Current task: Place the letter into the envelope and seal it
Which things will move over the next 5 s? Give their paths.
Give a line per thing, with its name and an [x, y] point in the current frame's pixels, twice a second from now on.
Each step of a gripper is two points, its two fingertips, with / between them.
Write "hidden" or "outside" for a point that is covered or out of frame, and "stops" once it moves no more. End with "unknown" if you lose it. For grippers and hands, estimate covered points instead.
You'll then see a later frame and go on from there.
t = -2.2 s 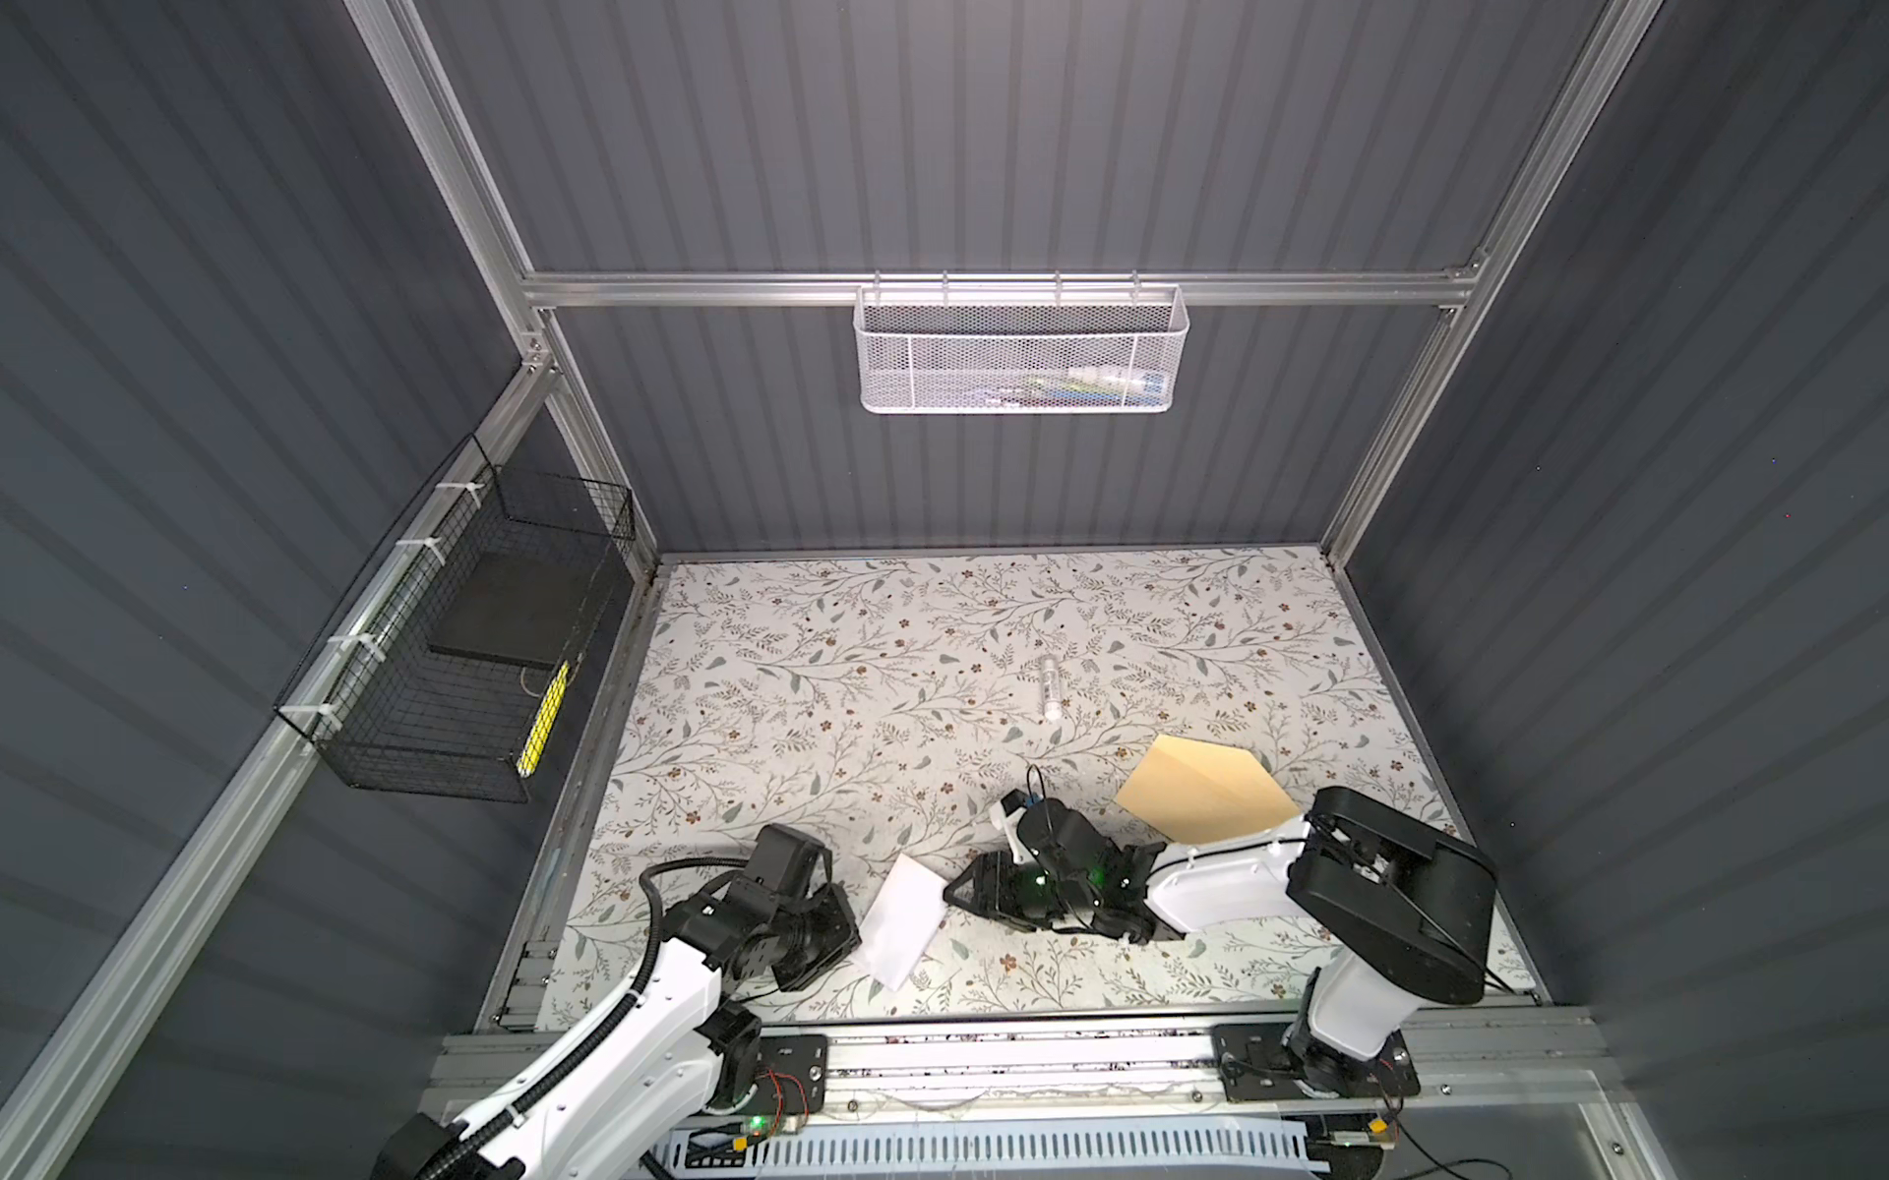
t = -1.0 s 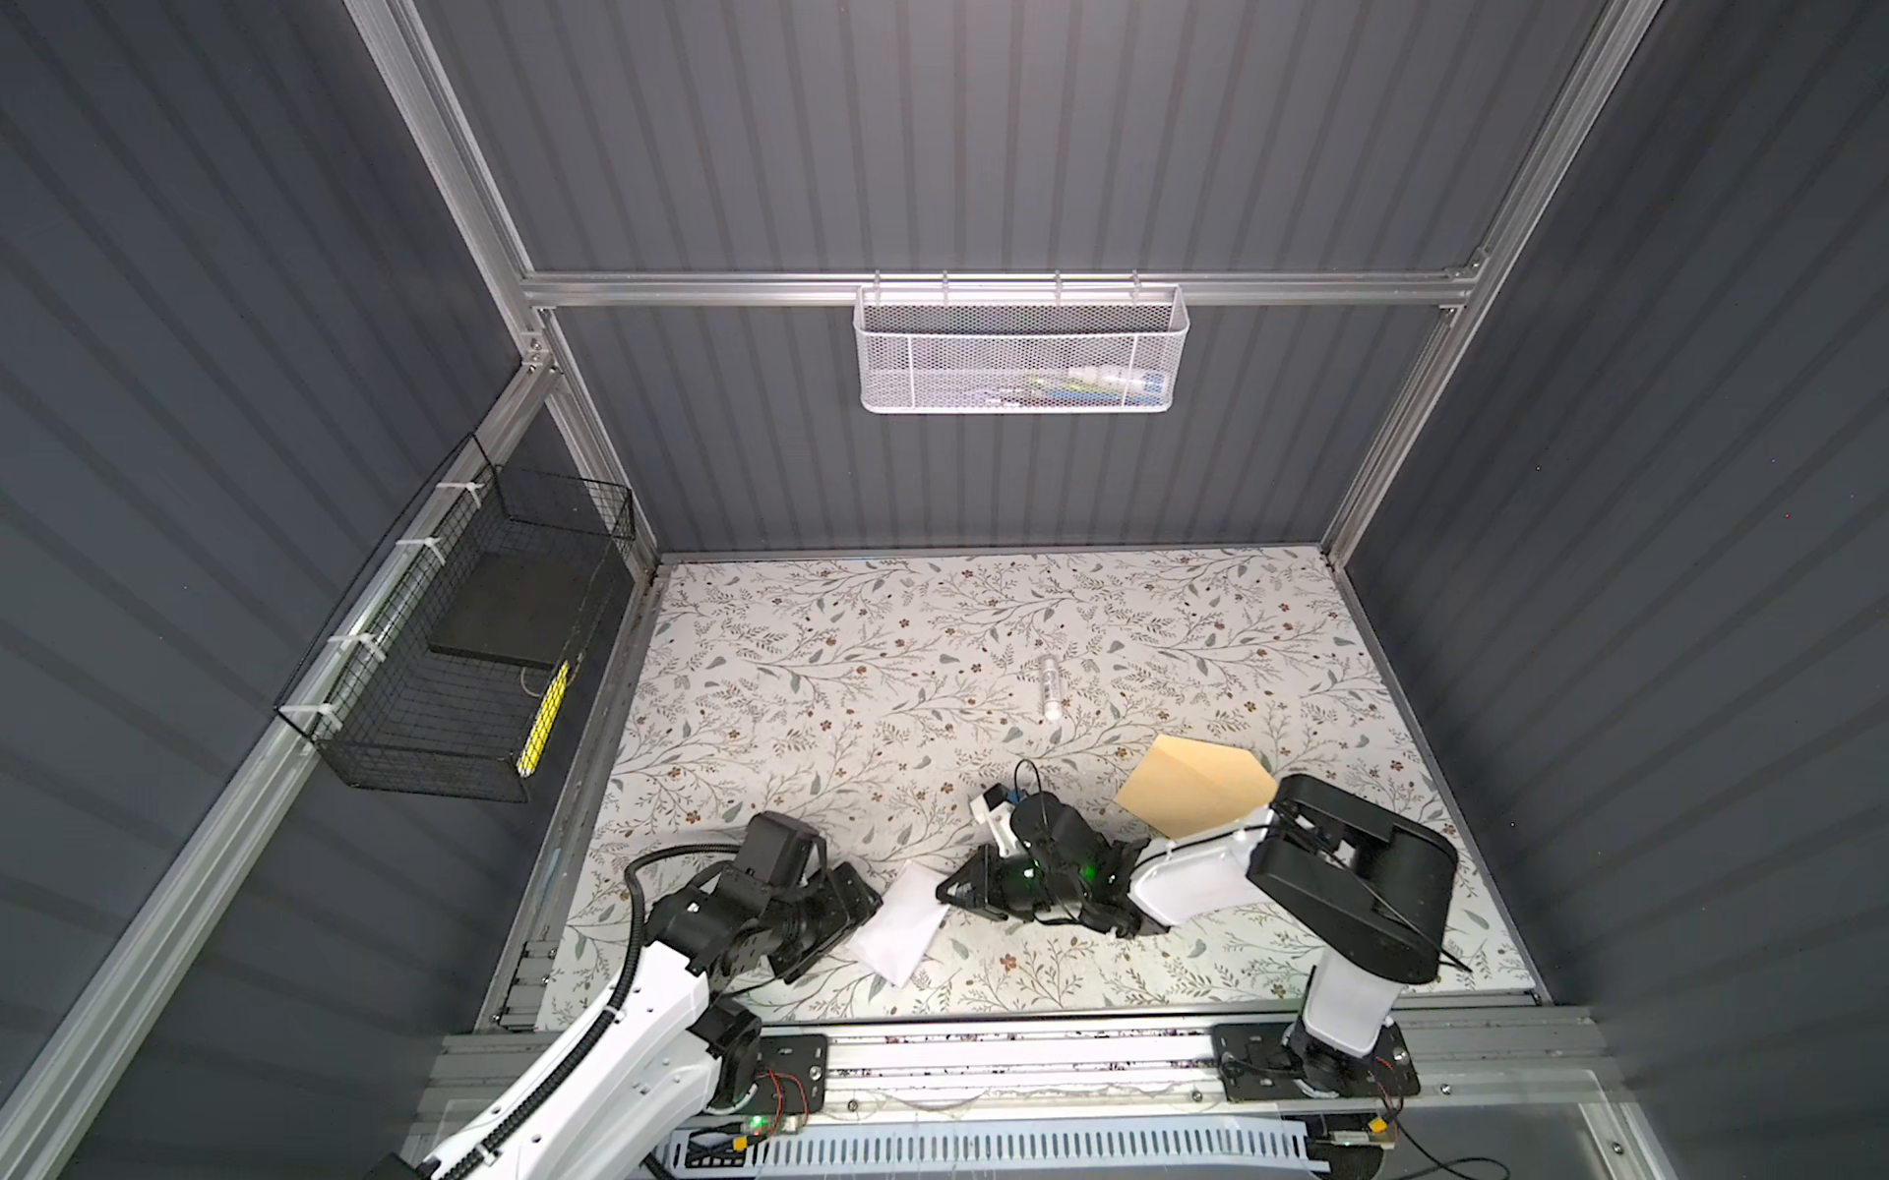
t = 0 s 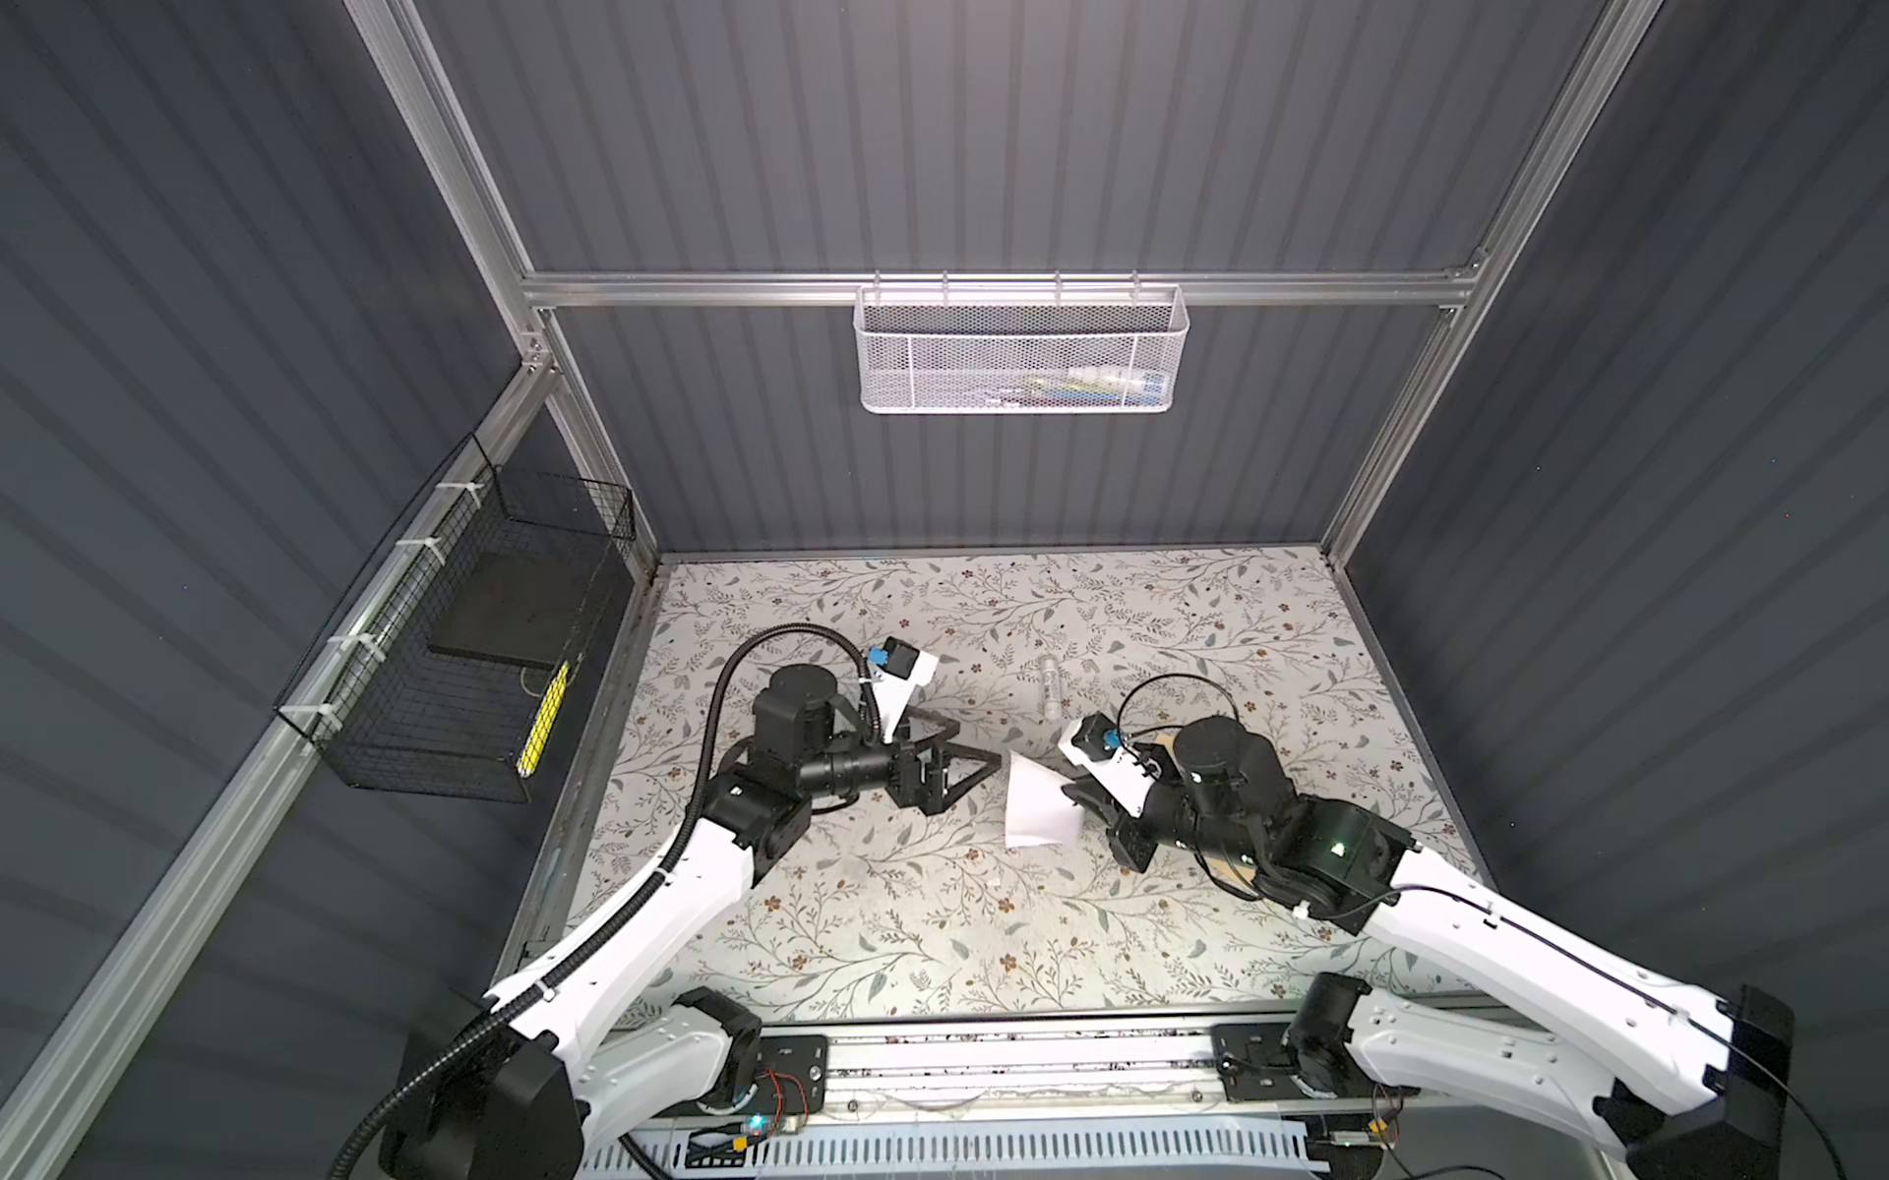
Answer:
robot's left gripper: [962, 729]/[999, 762] [1006, 732]/[1013, 800] [1024, 775]/[1025, 821] [1026, 801]/[1026, 801] [1029, 785]/[1029, 785] [1033, 777]/[1033, 777] [1039, 738]/[1040, 782] [1053, 743]/[1053, 780] [1052, 780]/[1052, 780] [1054, 769]/[1054, 769] [1055, 762]/[1055, 762]

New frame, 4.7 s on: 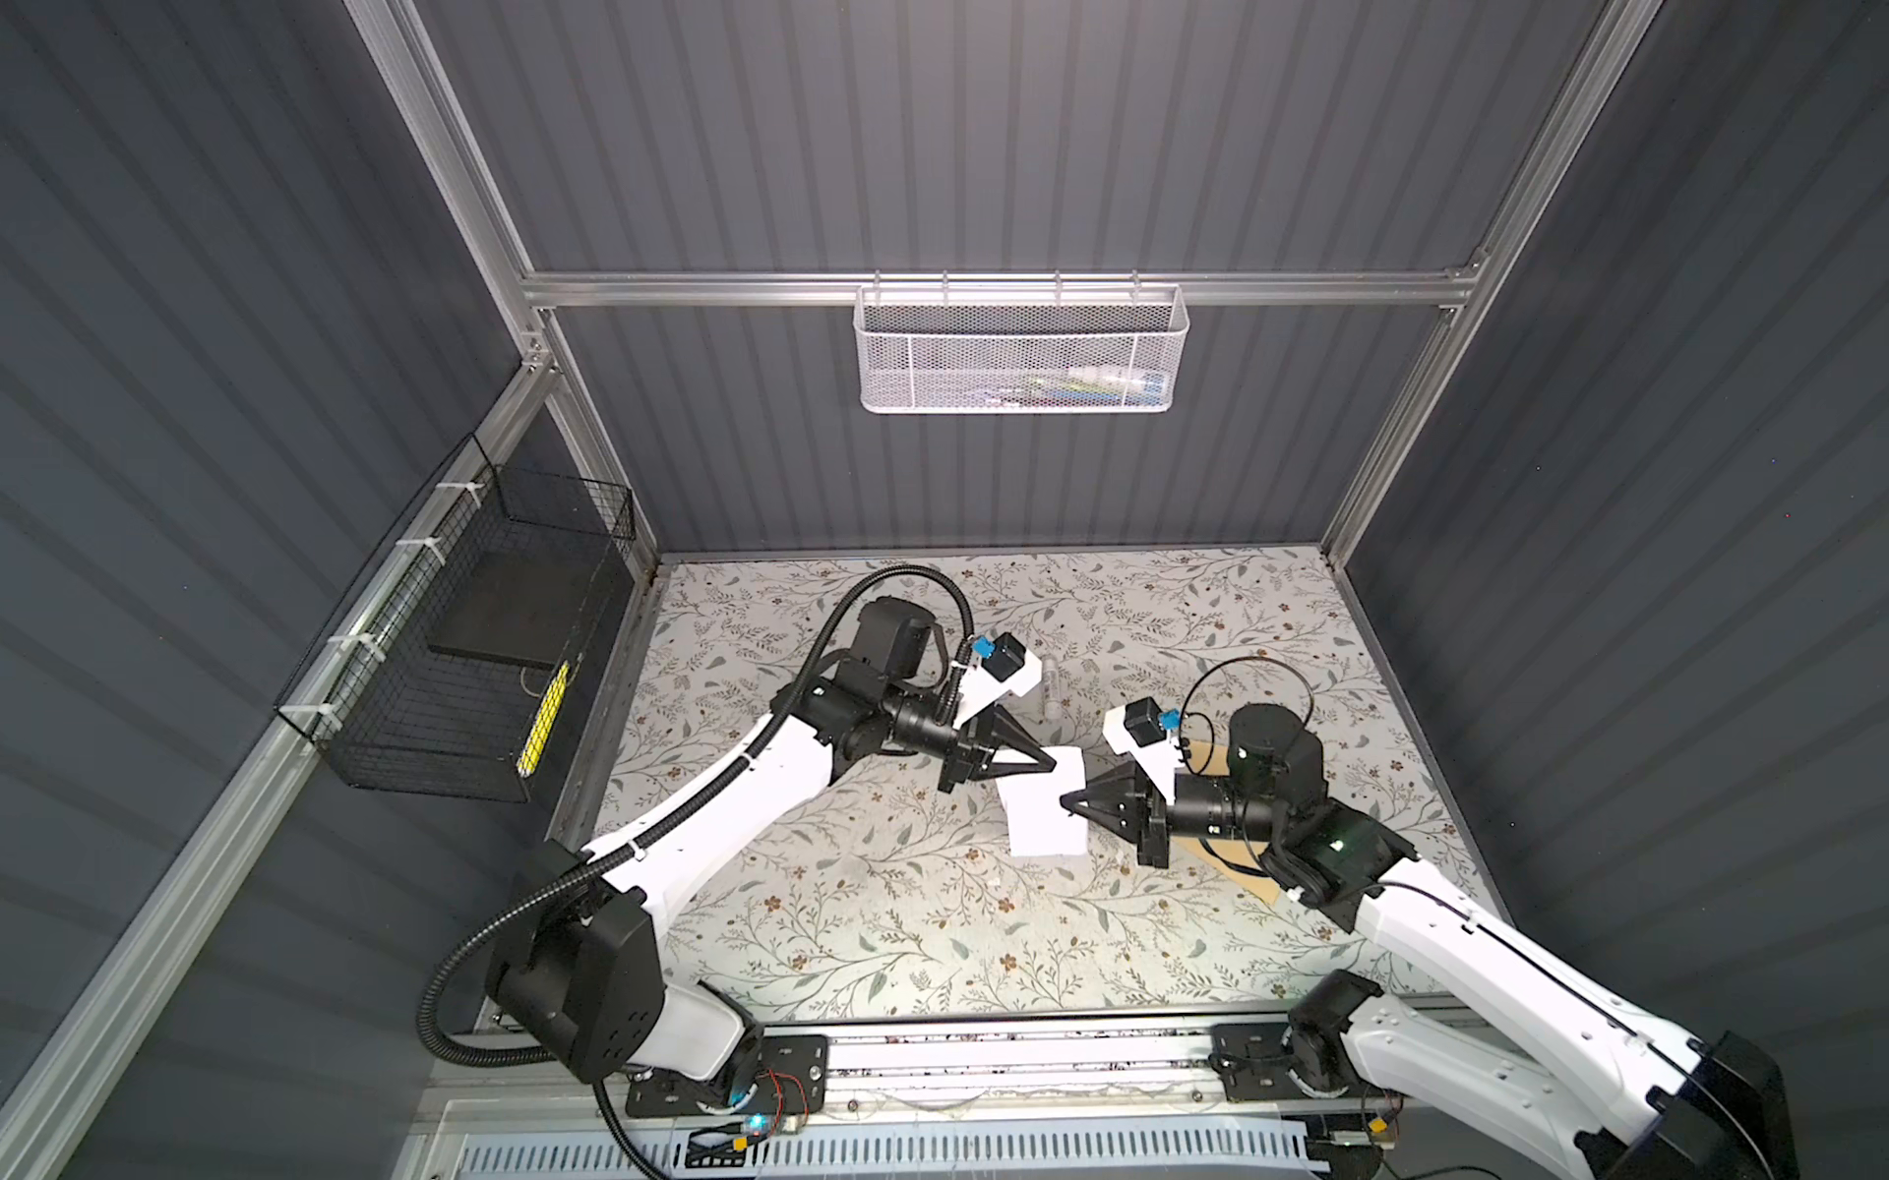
white folded letter: [1042, 802] [1045, 802] [1036, 780] [1031, 761] [1028, 713] [1037, 651] [1063, 638] [1063, 642] [1069, 656] [1091, 716] [1101, 791]
robot's left gripper: [1055, 766]/[1055, 766] [1055, 760]/[1055, 760] [1047, 740]/[1047, 740] [1037, 723]/[1037, 723] [1017, 676]/[1017, 676] [1008, 617]/[1008, 617] [1026, 615]/[1026, 615] [1028, 626]/[1028, 626] [1015, 652]/[1025, 647] [1007, 607]/[1060, 666] [1074, 743]/[1077, 782]
robot's right gripper: [1061, 801]/[1061, 800] [1064, 813]/[1065, 808] [1062, 817]/[1062, 816] [1060, 816]/[1060, 815] [1077, 776]/[1115, 736] [1098, 723]/[1119, 734] [1090, 679]/[1092, 688] [1089, 650]/[1085, 654] [1097, 637]/[1097, 637] [1098, 719]/[1099, 719] [1086, 784]/[1086, 783]

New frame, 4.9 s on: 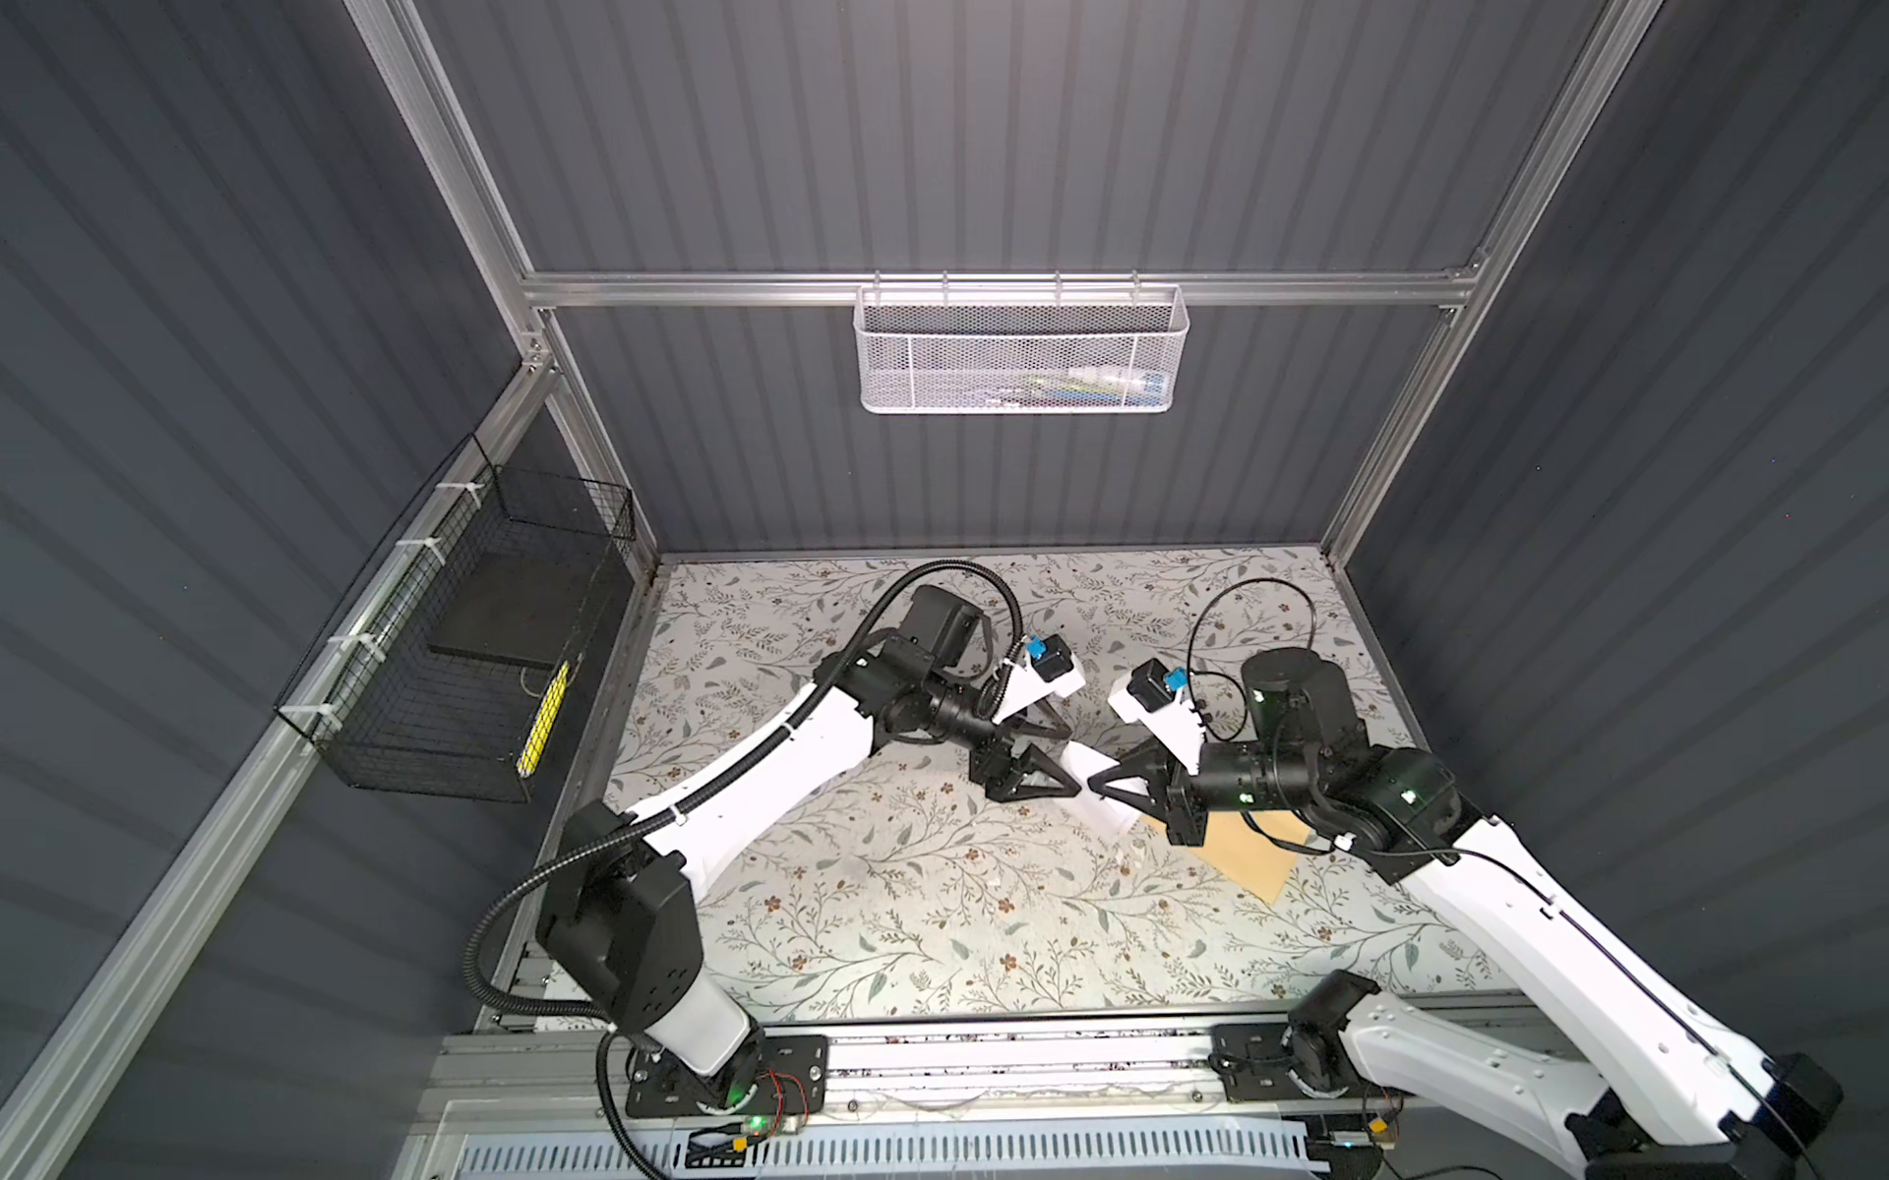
white folded letter: [1101, 791] [1099, 796] [1070, 764] [1034, 723] [1001, 684] [984, 688] [965, 691] [1004, 708] [1071, 730] [1091, 742] [1116, 780]
tan envelope: [1213, 811] [1213, 811] [1213, 811] [1213, 811] [1210, 811] [1167, 797] [1098, 847] stops
robot's left gripper: [1069, 735]/[1076, 788] [1077, 783]/[1077, 783] [1065, 779]/[1065, 779] [1008, 704]/[1008, 704] [984, 704]/[984, 704] [969, 705]/[969, 705] [947, 713]/[947, 713] [973, 721]/[973, 721] [1062, 741]/[1062, 741] [1067, 754]/[1067, 754] [1070, 750]/[1071, 754]
robot's right gripper: [1087, 783]/[1087, 782] [1084, 784]/[1087, 775] [1095, 785]/[1135, 729] [1206, 752]/[1275, 784] [1200, 804]/[1260, 850] [1128, 794]/[1176, 841] [995, 811]/[1042, 855] [1025, 762]/[1072, 795] [1099, 758]/[1132, 738] [1098, 752]/[1106, 736] [1114, 750]/[1115, 750]

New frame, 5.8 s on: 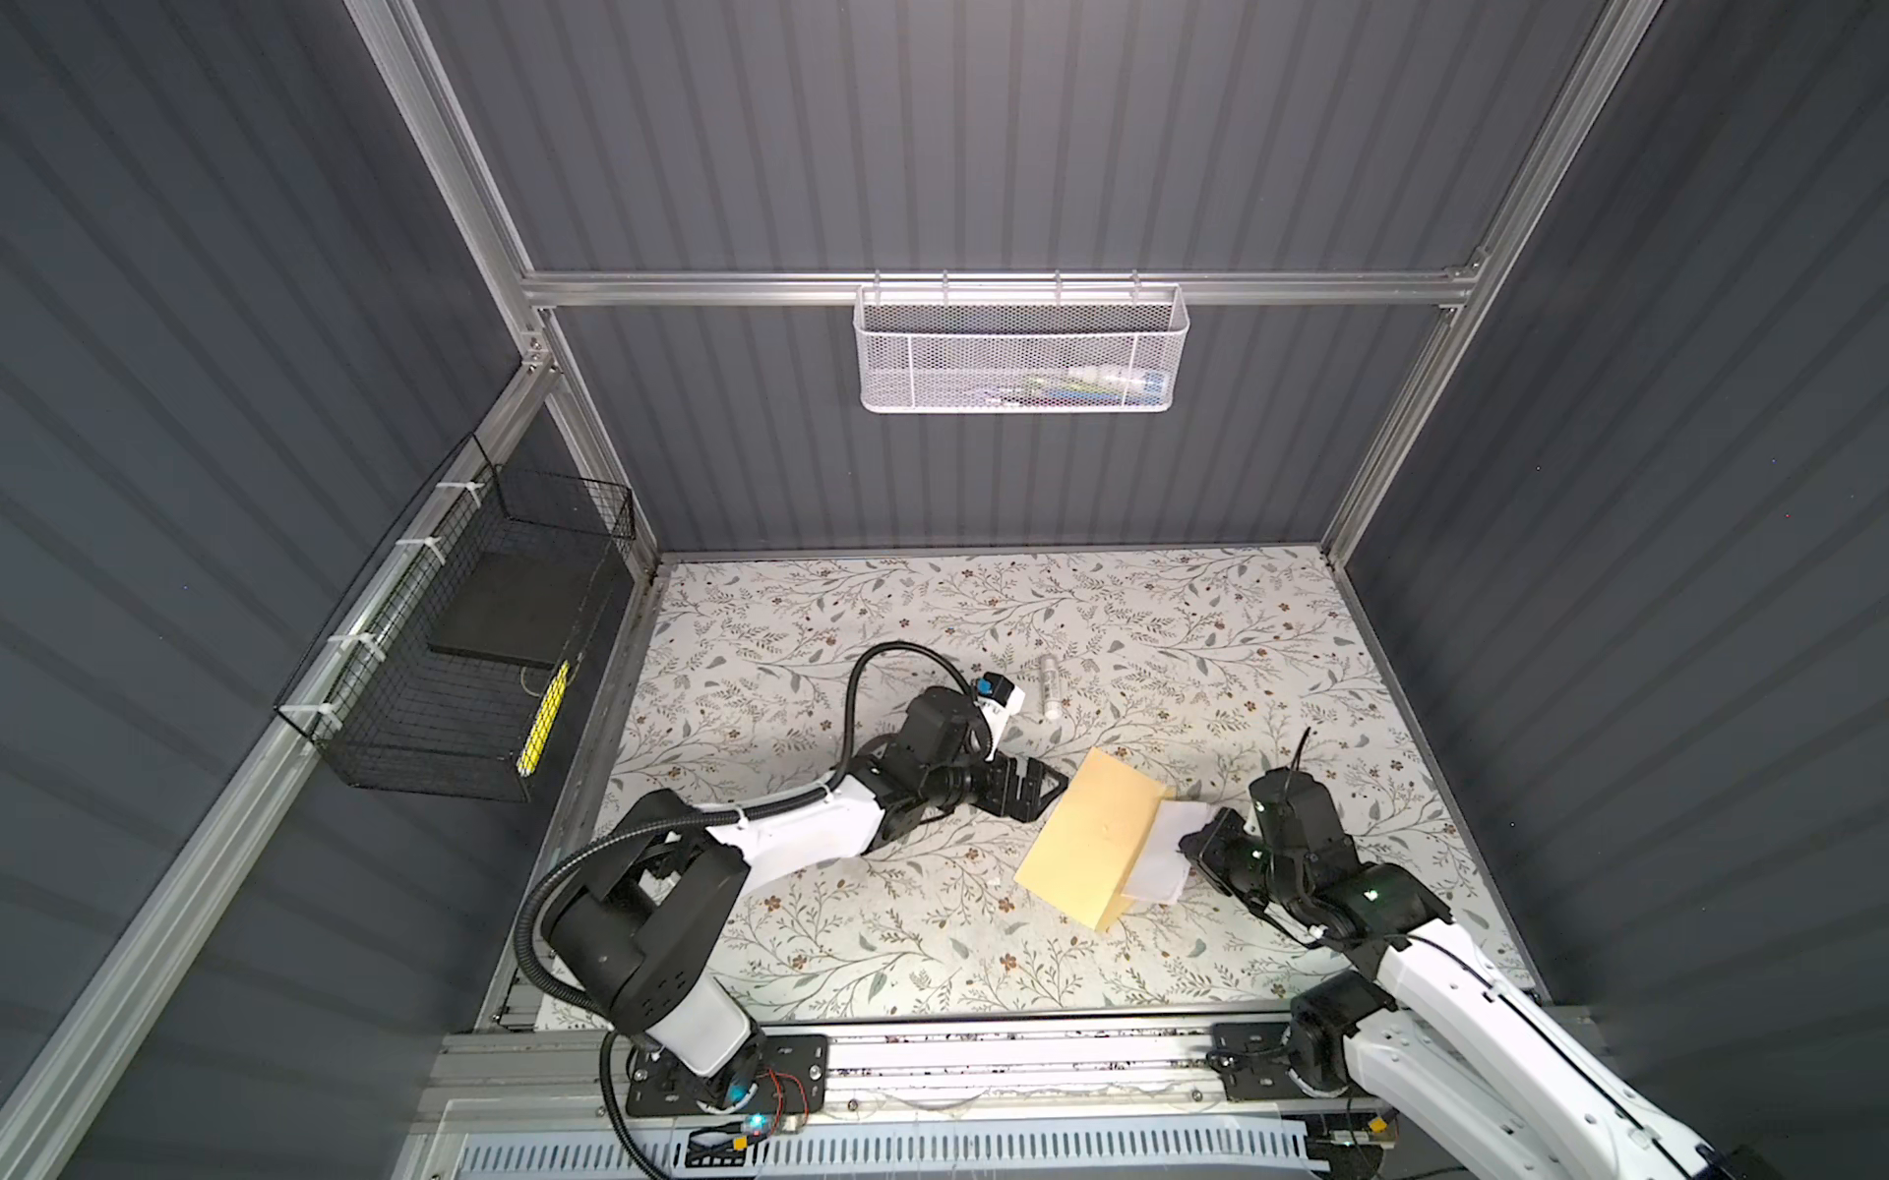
white folded letter: [1163, 853] [1157, 854] [1148, 855] [1137, 853] [1128, 850] [1116, 846] [1111, 845] [1111, 847] [1110, 847] hidden hidden
robot's left gripper: [1012, 764]/[1066, 784] [1029, 808]/[1079, 827] [1049, 810]/[1094, 830] [1055, 810]/[1096, 827] [1060, 815]/[1098, 831] [1063, 814]/[1100, 830] [1062, 816]/[1096, 830] [1063, 818]/[1095, 829] [1066, 815]/[1094, 823] [1058, 826]/[1083, 832] [1047, 832]/[1064, 836]
robot's right gripper: [1183, 839]/[1183, 839] [1181, 849]/[1182, 849] [1168, 845]/[1168, 845] [1159, 842]/[1159, 843] [1143, 837]/[1143, 837] [1116, 833]/[1118, 835] [1131, 815]/[1158, 832] [1154, 849]/[1154, 849] [1131, 837]/[1131, 838] [1175, 803]/[1204, 822] [1179, 839]/[1211, 873]

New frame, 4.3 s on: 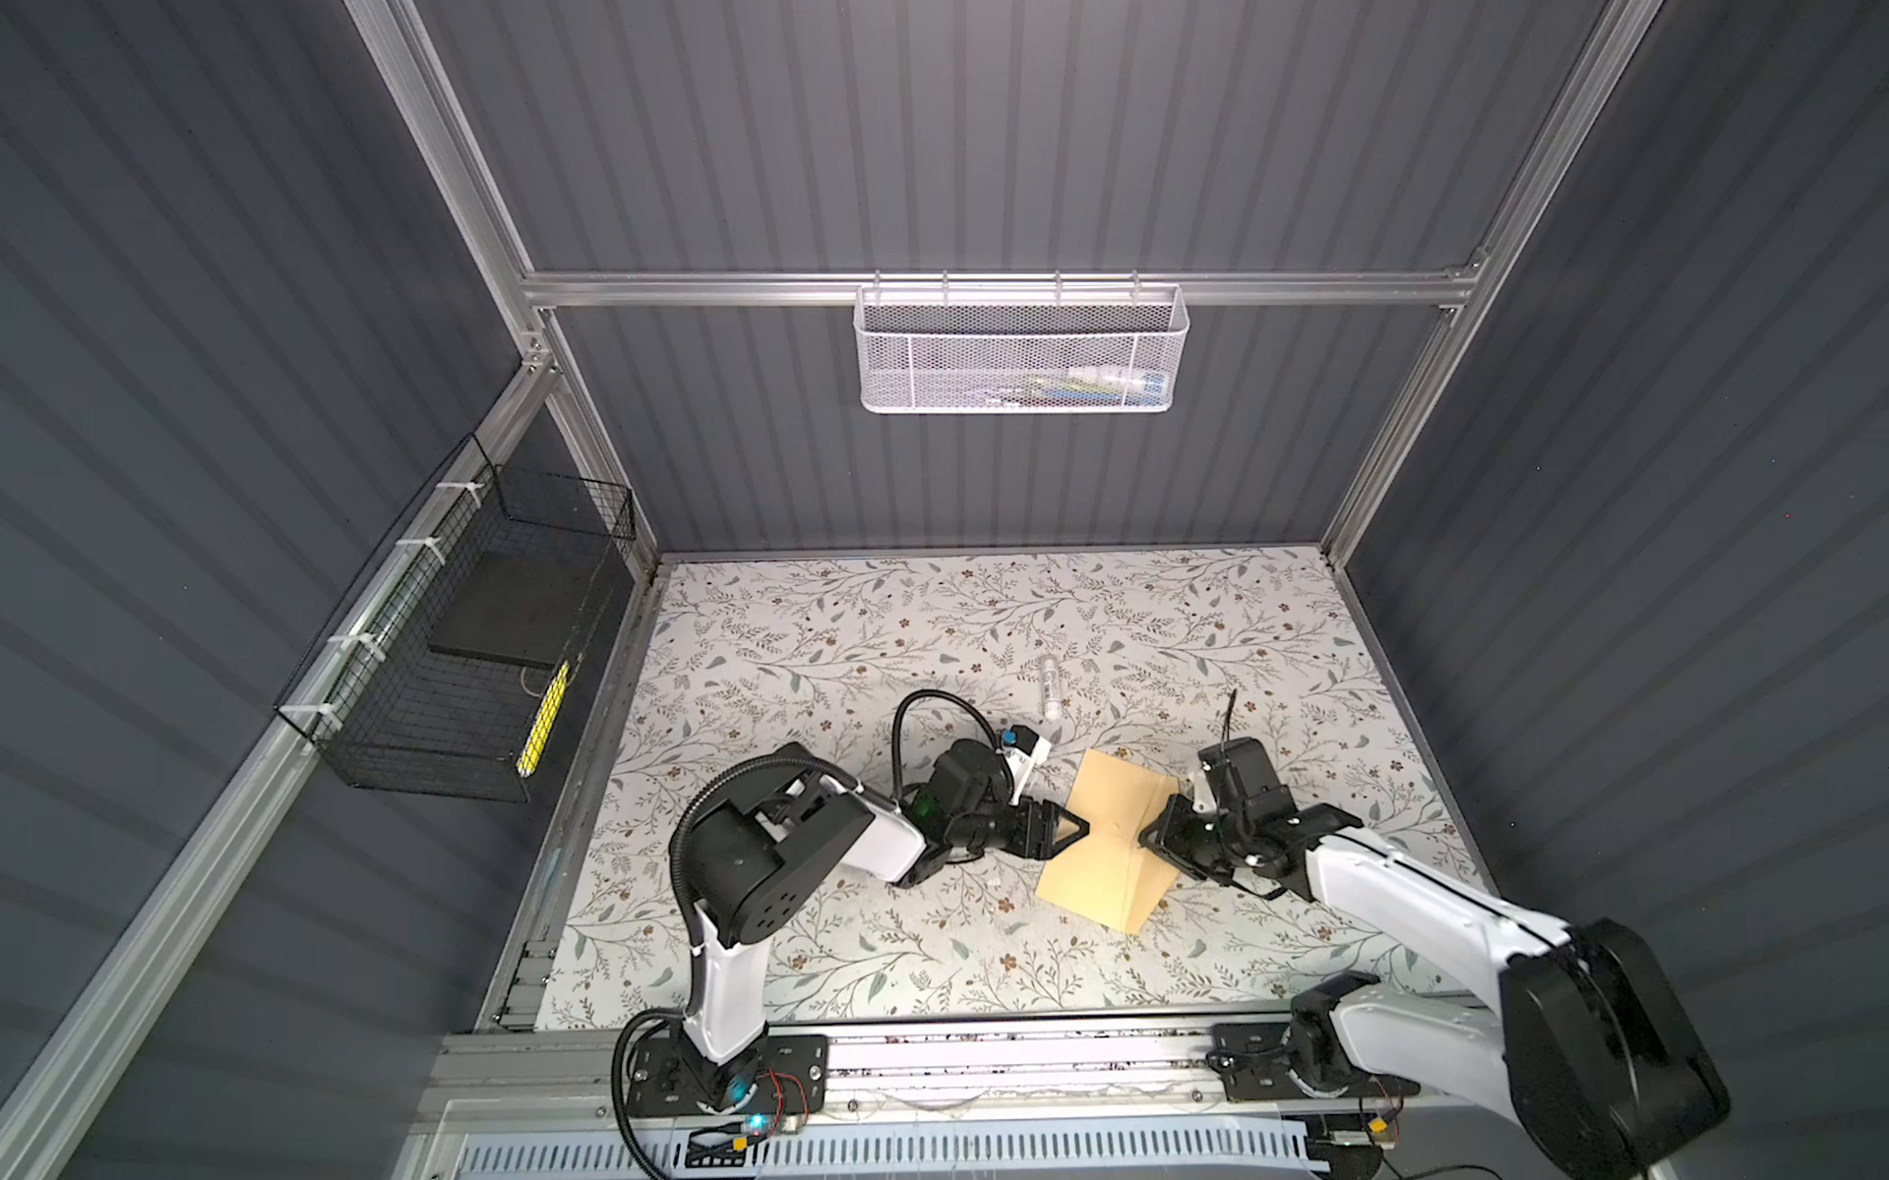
white glue stick: [1051, 690] [1051, 690] [1051, 690] [1051, 690] hidden hidden hidden hidden [1033, 711] [1051, 748] [1068, 780]
small clear glue cap: [1048, 667] [1048, 667] [1048, 667] hidden hidden hidden hidden hidden [1054, 693] [1081, 734] [1104, 771]
robot's left gripper: [1061, 823]/[1088, 831] [1053, 831]/[1072, 836] [1041, 786]/[1079, 796] [1027, 658]/[1072, 667] [1019, 691]/[1055, 700] [1020, 695]/[1047, 703] [1023, 690]/[1047, 699] [1029, 698]/[1042, 705] [1019, 719]/[1030, 730] [1037, 750]/[1043, 765] [1056, 781]/[1060, 797]
robot's right gripper: [1141, 833]/[1152, 840] [1199, 823]/[1236, 855] [1172, 820]/[1206, 856] [1174, 784]/[1212, 815] [1169, 783]/[1208, 812] [1168, 784]/[1207, 812] [1167, 783]/[1205, 812] [1166, 781]/[1204, 810] [1166, 750]/[1198, 774] [1143, 764]/[1165, 779] [1102, 777]/[1122, 789]

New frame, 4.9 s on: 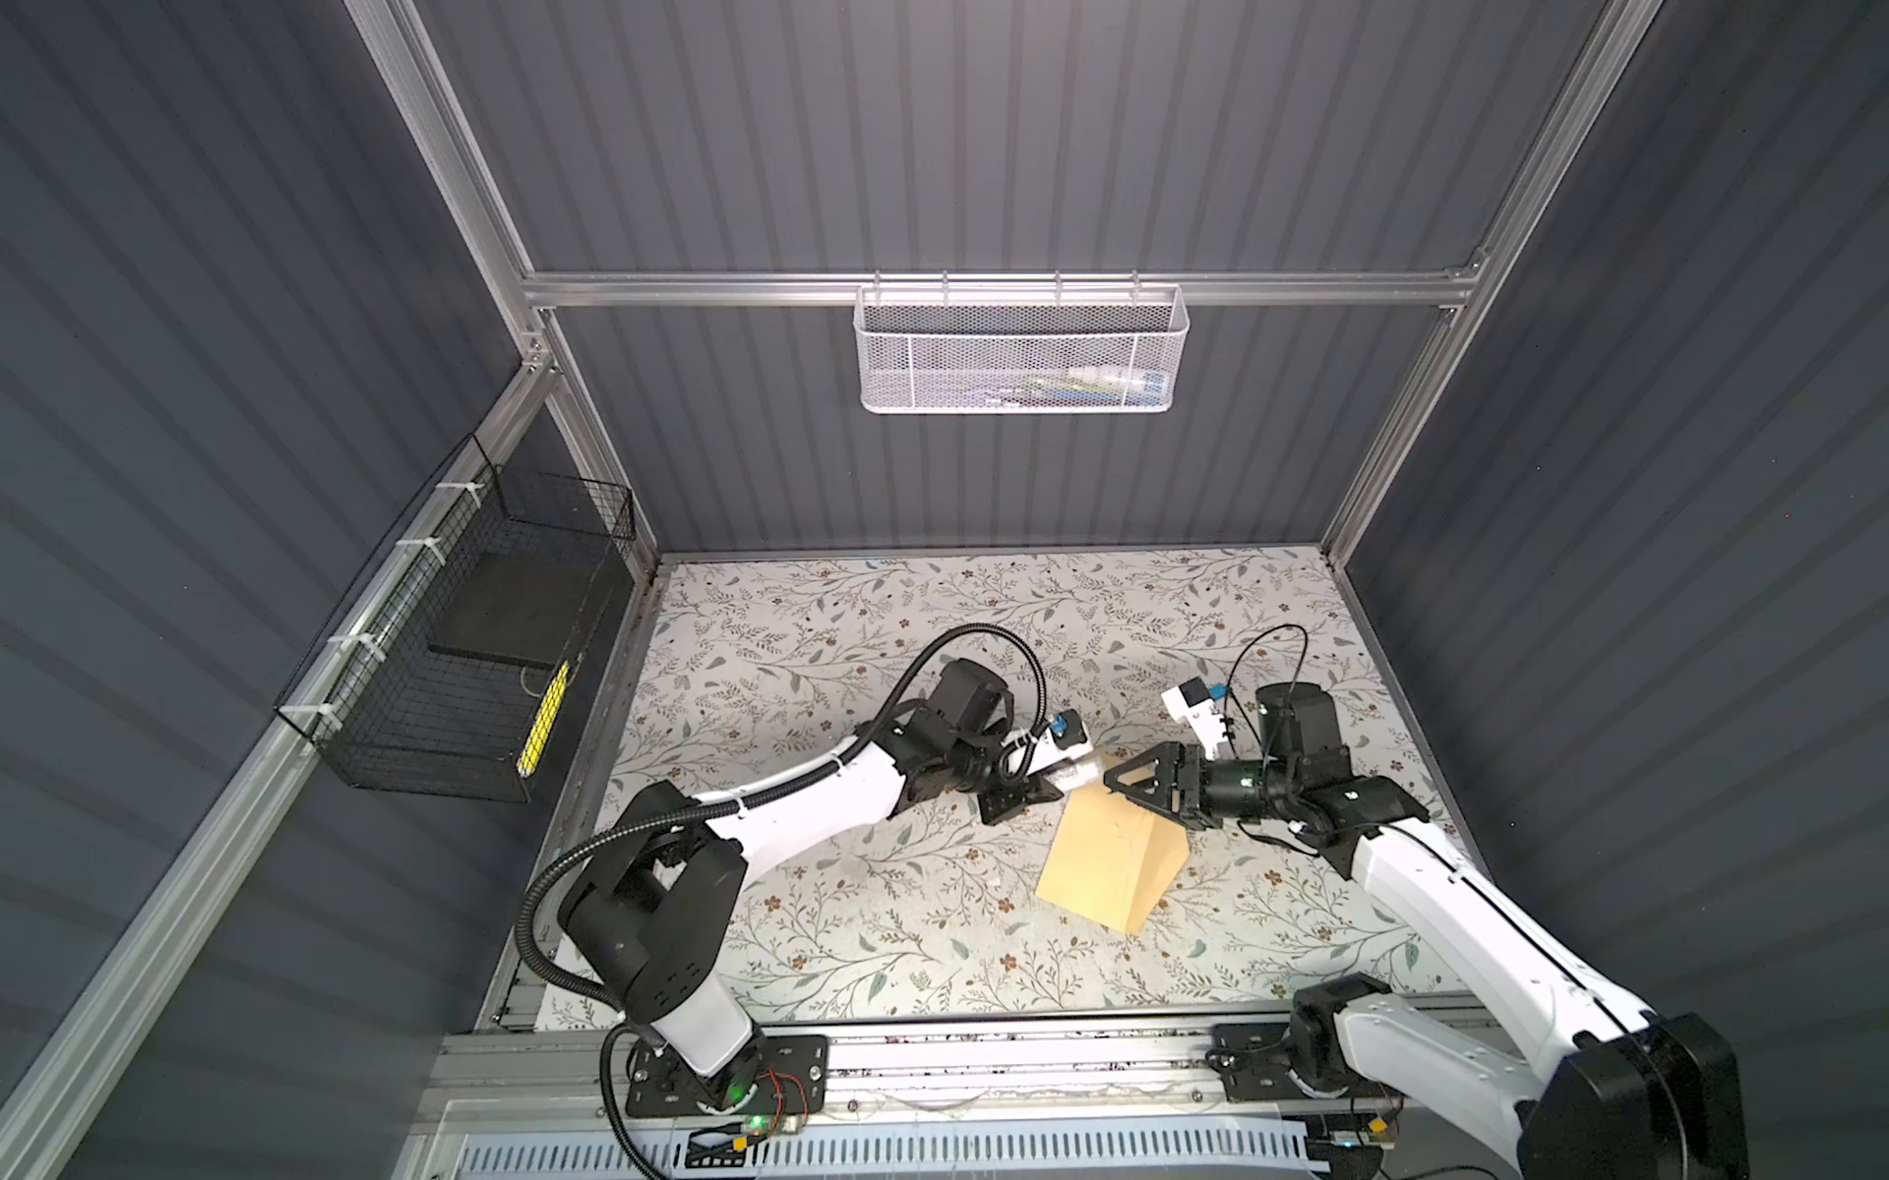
white glue stick: [1068, 779] [1066, 785] [1066, 785] [1066, 785] [1058, 795] [1048, 776] [1052, 721] [1052, 690] [1052, 674] [1055, 652] [1054, 643]
small clear glue cap: [1104, 770] [1101, 776] [1099, 776] [1098, 776] [1110, 773] [1148, 749] hidden hidden [1210, 782] hidden hidden
robot's left gripper: [1055, 777]/[1059, 793] [1058, 784]/[1061, 801] [1059, 785]/[1062, 802] [1059, 786]/[1063, 802] [1056, 791]/[1059, 807] [1039, 781]/[1045, 796] [1054, 730]/[1064, 741] [1057, 701]/[1066, 709] [1054, 691]/[1062, 695] [1059, 656]/[1063, 652] [1065, 656]/[1070, 650]
robot's right gripper: [1106, 779]/[1126, 790] [1096, 777]/[1110, 785] [1090, 772]/[1101, 778] [1091, 773]/[1098, 778] [1103, 777]/[1110, 782] [1145, 747]/[1157, 752] [1215, 758]/[1232, 761] [1201, 765]/[1232, 769] [1182, 701]/[1238, 711] [1079, 747]/[1125, 714] [1058, 710]/[1104, 679]

